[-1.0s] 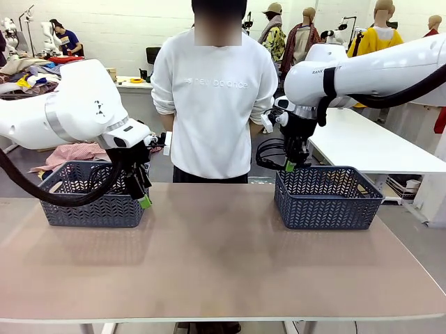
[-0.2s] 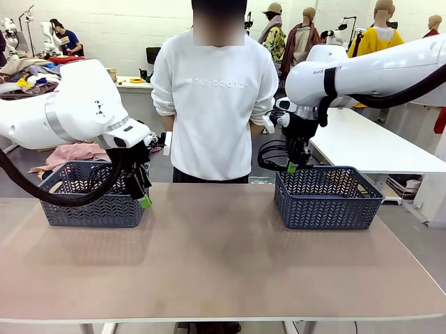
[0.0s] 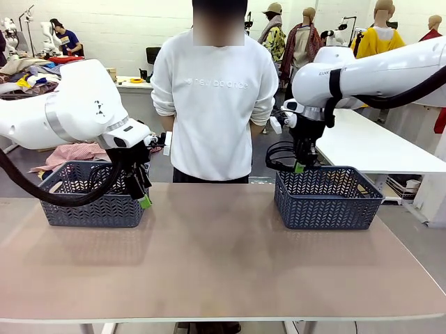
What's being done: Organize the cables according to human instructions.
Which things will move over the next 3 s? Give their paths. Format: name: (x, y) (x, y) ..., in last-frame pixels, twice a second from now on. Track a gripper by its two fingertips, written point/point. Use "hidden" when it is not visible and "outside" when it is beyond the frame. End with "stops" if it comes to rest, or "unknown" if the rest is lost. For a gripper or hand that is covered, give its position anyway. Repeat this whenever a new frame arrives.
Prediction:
coiled black cable: (290, 158) (307, 164) (317, 171) (318, 182) (318, 193) (318, 198) (318, 198)
robot's right gripper: (298, 171)/(299, 173) (317, 176)/(318, 178) (325, 181)/(327, 182) (324, 182)/(327, 186) (323, 178)/(330, 189) stops

